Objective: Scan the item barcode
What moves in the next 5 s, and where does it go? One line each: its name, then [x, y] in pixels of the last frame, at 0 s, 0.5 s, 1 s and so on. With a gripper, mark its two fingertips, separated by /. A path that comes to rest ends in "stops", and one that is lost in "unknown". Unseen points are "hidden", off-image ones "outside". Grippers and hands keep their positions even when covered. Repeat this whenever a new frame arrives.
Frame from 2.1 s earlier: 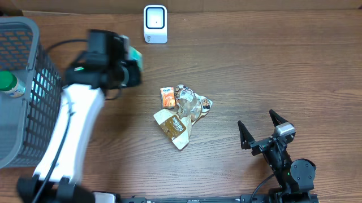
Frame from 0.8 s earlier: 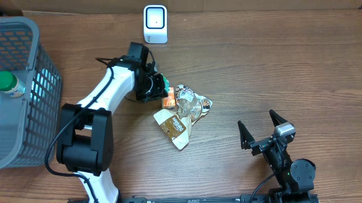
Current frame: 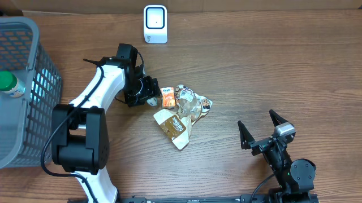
robot's left gripper: [144, 103]/[161, 96] [143, 93]/[161, 87] [136, 82]/[161, 75] [131, 80]/[156, 74] [85, 35]/[113, 26] outside outside/[17, 62] [14, 95]/[29, 76] [24, 99]/[38, 84] [31, 98]/[46, 84] [34, 96]/[45, 85]

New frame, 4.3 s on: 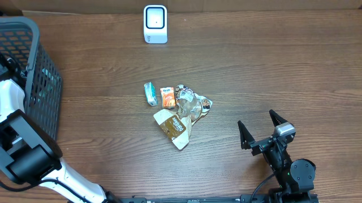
teal wipes packet: [41, 86] [41, 86] [42, 87] [34, 77] [25, 58] [75, 112] [100, 141] [100, 142] [101, 141] [102, 140] hidden
robot's left gripper: [31, 93]/[45, 78] [32, 99]/[46, 85] [37, 92]/[40, 89] [28, 88]/[30, 86] outside [96, 71]/[96, 71] [116, 99]/[132, 95] [103, 130]/[120, 124] [101, 141]/[116, 132] [112, 120]/[126, 115] [143, 102]/[157, 103]

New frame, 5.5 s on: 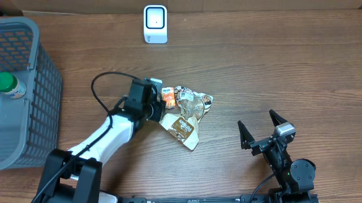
jar with green lid: [11, 85] [11, 85] [11, 85] [11, 85] [11, 85] [11, 85] [11, 85] [11, 85] [13, 75] [18, 49] [66, 39]
robot's left gripper: [150, 101]/[163, 105] [104, 46]/[128, 46] outside/[6, 24] outside outside outside/[6, 72] outside/[16, 73] [3, 90]/[20, 79] [3, 85]/[18, 75] outside [65, 47]/[84, 39]

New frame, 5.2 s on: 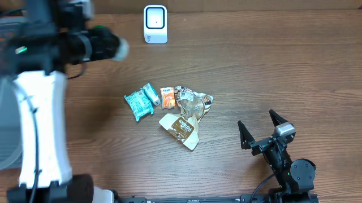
jar with green lid: [110, 44] [174, 67] [213, 90] [220, 94] stops
robot's left gripper: [107, 47]/[126, 44] [175, 59]/[191, 62] [207, 84]/[221, 90] [216, 91]/[230, 98] [214, 90]/[234, 99] [180, 56]/[206, 62] [79, 43]/[112, 36] [51, 50]/[84, 41] stops
robot's right gripper: [240, 123]/[268, 111] [240, 123]/[268, 111] [240, 123]/[268, 111] [240, 123]/[268, 111] [240, 123]/[268, 111] [240, 123]/[268, 111] [240, 123]/[268, 111] [240, 123]/[268, 111] [244, 120]/[273, 111] [247, 117]/[277, 108] [246, 117]/[277, 102]

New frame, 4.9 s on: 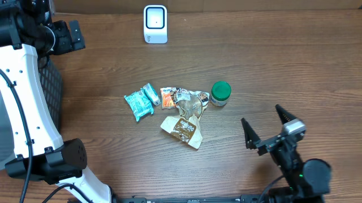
robot's right gripper: [243, 120]/[273, 106] [241, 101]/[270, 87] [228, 83]/[252, 81] [227, 76]/[248, 78] [218, 76]/[241, 79] [212, 76]/[233, 78] [210, 77]/[232, 79] [211, 84]/[231, 86] [215, 89]/[229, 90] [215, 95]/[226, 89] [217, 105]/[222, 85]

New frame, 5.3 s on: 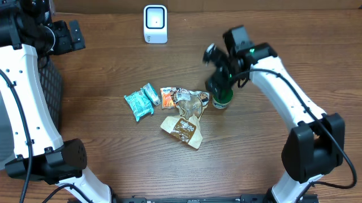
robot's right gripper: [209, 90]/[225, 71] [211, 89]/[236, 87] [209, 92]/[232, 91] [214, 98]/[233, 96] [216, 99]/[226, 91] [218, 103]/[232, 84] [212, 95]/[228, 80] [206, 99]/[222, 83] [205, 98]/[221, 84] [206, 96]/[223, 82] [208, 98]/[226, 85]

